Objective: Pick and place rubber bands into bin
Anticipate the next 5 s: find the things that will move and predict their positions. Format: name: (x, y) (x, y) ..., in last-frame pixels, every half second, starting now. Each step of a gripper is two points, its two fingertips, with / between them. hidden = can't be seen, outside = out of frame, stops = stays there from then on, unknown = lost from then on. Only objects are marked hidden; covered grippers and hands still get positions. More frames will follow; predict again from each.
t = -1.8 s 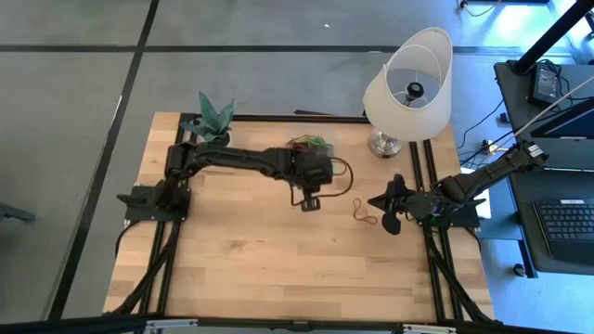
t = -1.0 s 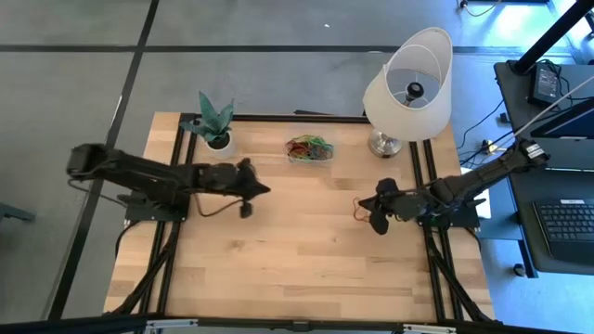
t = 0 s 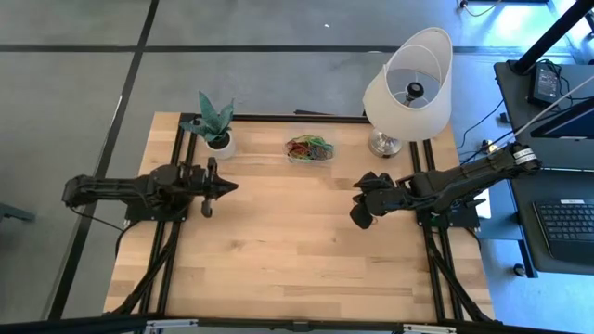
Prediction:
red rubber band: (364, 212) (364, 212) (364, 212) (364, 212) (364, 213) (361, 211) (346, 203) hidden hidden (319, 162) (317, 162)
robot's right gripper: (353, 200)/(353, 200) (354, 200)/(354, 200) (353, 199)/(354, 199) (357, 205)/(362, 200) (355, 221)/(363, 212) (356, 218)/(357, 218) (324, 189)/(324, 188) (310, 139)/(310, 139) (317, 154)/(320, 151) (318, 143)/(326, 138) (312, 156)/(319, 150)

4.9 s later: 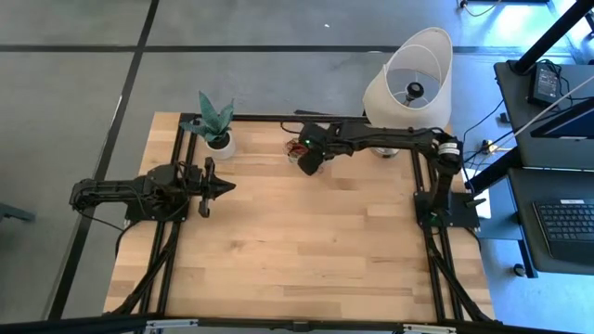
robot's right gripper: (313, 155)/(320, 149) (311, 158)/(317, 155) (307, 161)/(312, 159) (306, 162)/(309, 161) (305, 155)/(305, 155) (317, 141)/(317, 141) (327, 156)/(329, 155) (318, 151)/(326, 146) (312, 164)/(316, 158) (335, 200)/(335, 199) (351, 202)/(351, 202)

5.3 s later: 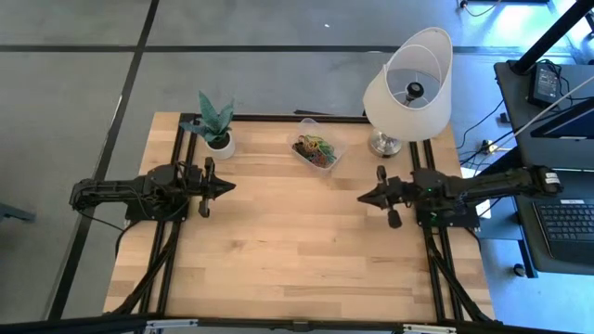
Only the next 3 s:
robot's right gripper: (358, 200)/(358, 200) (367, 199)/(367, 199) (375, 195)/(375, 195) (377, 207)/(377, 207) (375, 203)/(374, 203) stops

